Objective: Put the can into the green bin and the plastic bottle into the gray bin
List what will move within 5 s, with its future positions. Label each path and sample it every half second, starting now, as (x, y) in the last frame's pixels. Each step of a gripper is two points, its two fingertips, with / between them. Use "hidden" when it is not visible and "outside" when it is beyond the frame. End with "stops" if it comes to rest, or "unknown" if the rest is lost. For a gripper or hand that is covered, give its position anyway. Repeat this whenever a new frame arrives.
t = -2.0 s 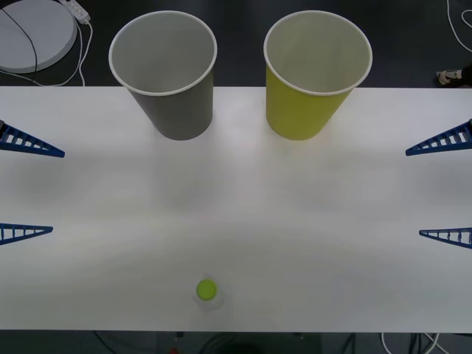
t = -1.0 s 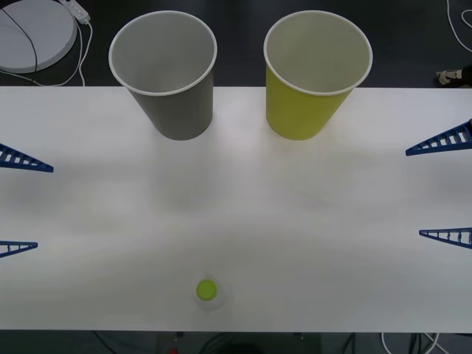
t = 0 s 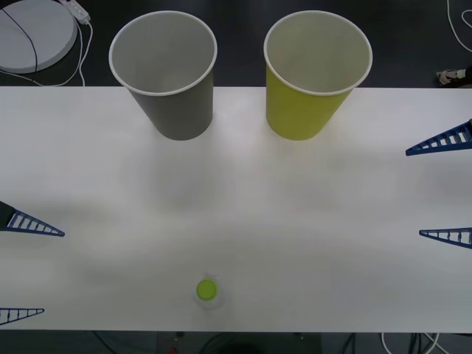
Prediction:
robot's left gripper: (41, 307)/(62, 237) (71, 310)/(85, 242) (111, 303)/(116, 240) (126, 320)/(135, 254) (144, 328)/(153, 261) (165, 327)/(172, 261) (192, 322)/(195, 258) (213, 320)/(213, 257) (225, 321)/(224, 258) (226, 323)/(225, 261) (226, 314)/(226, 272)

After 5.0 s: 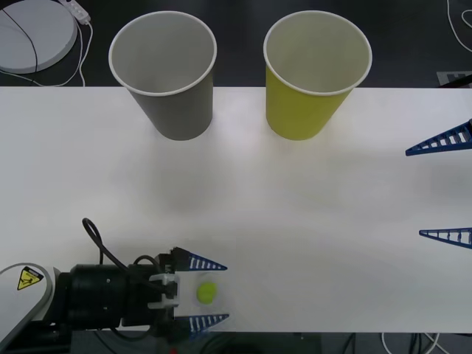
clear plastic bottle with green cap: (209, 294) (211, 292) (209, 287) (192, 275) (176, 263) (139, 238) (117, 209) (88, 196) (65, 182) (49, 166) (35, 151)
robot's left gripper: (226, 314)/(226, 272) (226, 296)/(226, 288) (225, 291)/(225, 282) (220, 281)/(219, 272) (197, 265)/(197, 256) (160, 237)/(158, 229) (139, 206)/(136, 199) (110, 189)/(106, 182) (85, 172)/(80, 166) (69, 156)/(65, 150) (58, 141)/(54, 134)

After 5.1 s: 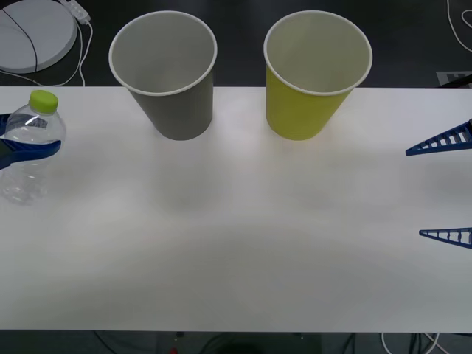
clear plastic bottle with green cap: (31, 148) (22, 124) (17, 97) (15, 75) (20, 52) (43, 32) (68, 12) (93, 10) (117, 8) (130, 13) (156, 41)
robot's left gripper: (58, 137)/(54, 130) (50, 115)/(46, 109) (46, 88)/(42, 82) (45, 70)/(42, 64) (50, 46)/(48, 40) (73, 22)/(70, 16) outside outside (153, 5)/outside (159, 9)/(157, 3) (166, 29)/(154, 2)

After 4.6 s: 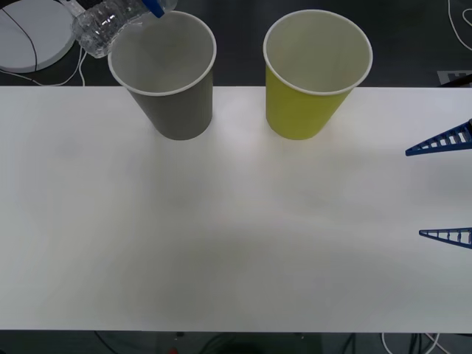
clear plastic bottle with green cap: (131, 15) (162, 47) (164, 81) (164, 100) stops
robot's left gripper: (161, 10)/(158, 5) (166, 33)/outside (167, 36)/outside (161, 37)/outside (137, 61)/(128, 20) (107, 90)/(101, 46) (88, 130)/(85, 80) (85, 178)/(88, 122) (71, 216)/(78, 154) (56, 233)/(64, 167) (55, 236)/(64, 169)

